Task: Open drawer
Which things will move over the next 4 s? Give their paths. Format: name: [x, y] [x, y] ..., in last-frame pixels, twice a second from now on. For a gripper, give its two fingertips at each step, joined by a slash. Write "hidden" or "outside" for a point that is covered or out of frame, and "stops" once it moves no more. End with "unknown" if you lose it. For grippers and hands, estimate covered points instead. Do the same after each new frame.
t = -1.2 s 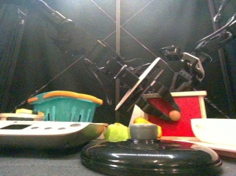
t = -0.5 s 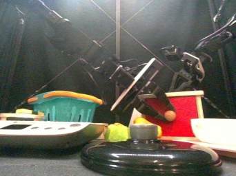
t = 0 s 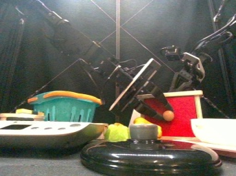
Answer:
yellow toy bell pepper: [147, 129] [147, 129] [148, 129] [149, 129] [149, 129] [149, 129] [145, 130] [140, 130] [135, 130]
green toy lettuce: [117, 133] [117, 133] [117, 133] [117, 133] [117, 133] [116, 133] [114, 134] [112, 134] [111, 134]
white bowl: [215, 131] [215, 131] [215, 131] [216, 131] [217, 131] [218, 131] [220, 130] [222, 129] [222, 131]
pale pink plate: [209, 146] [209, 146] [209, 146] [210, 146] [211, 146] [212, 147] [213, 147] stops
left gripper: [164, 120]/[173, 111] [164, 119]/[173, 111] [162, 120]/[171, 110] [160, 119]/[170, 110] [159, 118]/[168, 109] [157, 117]/[167, 109] [156, 119]/[171, 104] [156, 122]/[177, 97] [155, 114]/[174, 91]

